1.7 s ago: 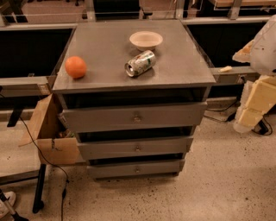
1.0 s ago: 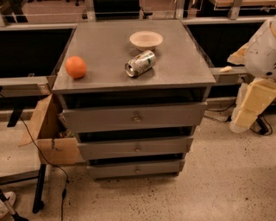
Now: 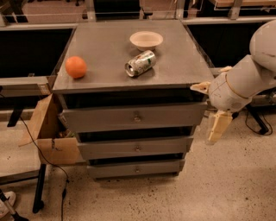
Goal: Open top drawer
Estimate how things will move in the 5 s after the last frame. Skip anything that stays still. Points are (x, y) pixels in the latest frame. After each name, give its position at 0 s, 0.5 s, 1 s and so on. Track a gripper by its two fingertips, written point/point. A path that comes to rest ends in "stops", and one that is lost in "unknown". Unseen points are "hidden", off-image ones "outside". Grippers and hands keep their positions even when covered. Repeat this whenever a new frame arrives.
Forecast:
gray drawer with metal knob: (135, 115) (135, 115) (135, 115) (135, 115) (135, 115) (135, 115) (135, 115) (135, 115) (135, 115) (136, 118) (136, 121)
robot gripper with yellow fingers: (191, 88)/(210, 143) (184, 93)/(204, 145) (177, 98)/(198, 147) (171, 100)/(184, 147) (164, 101)/(171, 146) (158, 97)/(161, 142) (155, 98)/(158, 141) (154, 100)/(158, 138) (155, 101)/(157, 131) (156, 108)/(157, 122) (158, 114)/(160, 122)

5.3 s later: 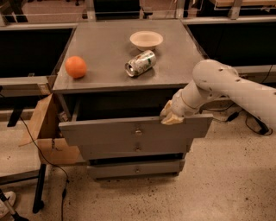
gray drawer with metal knob: (136, 122) (136, 122) (136, 122) (136, 122) (136, 122) (136, 124) (137, 129) (137, 128) (137, 128) (137, 130) (137, 131)
robot gripper with yellow fingers: (160, 116)/(163, 123) (159, 108)/(171, 144) (157, 107)/(171, 151) (156, 110)/(168, 151) (154, 114)/(165, 151) (155, 119)/(161, 144) (156, 130)/(160, 142) (156, 129)/(160, 141) (157, 129)/(161, 141) (157, 129)/(165, 148) (157, 124)/(175, 163)

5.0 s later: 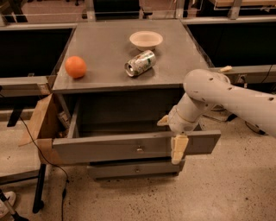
gray drawer with metal knob: (137, 131) (137, 131) (137, 131) (137, 131) (138, 135) (138, 138) (138, 137) (138, 138) (138, 138) (138, 139) (138, 140)
robot gripper with yellow fingers: (157, 124)/(175, 163) (156, 122)/(177, 167) (160, 127)/(179, 167) (165, 131)/(179, 164) (169, 139)/(179, 160) (172, 145)/(179, 159) (172, 144)/(179, 158) (172, 145)/(182, 165) (168, 141)/(188, 174) (164, 139)/(190, 179) (165, 146)/(182, 175)

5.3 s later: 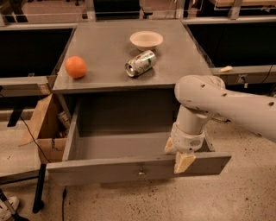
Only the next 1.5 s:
gray drawer with metal knob: (138, 142) (139, 144) (139, 146) (139, 147)
robot gripper with yellow fingers: (165, 151)/(177, 173) (169, 156)/(178, 173) (172, 161)/(179, 174) (174, 164)/(180, 174)

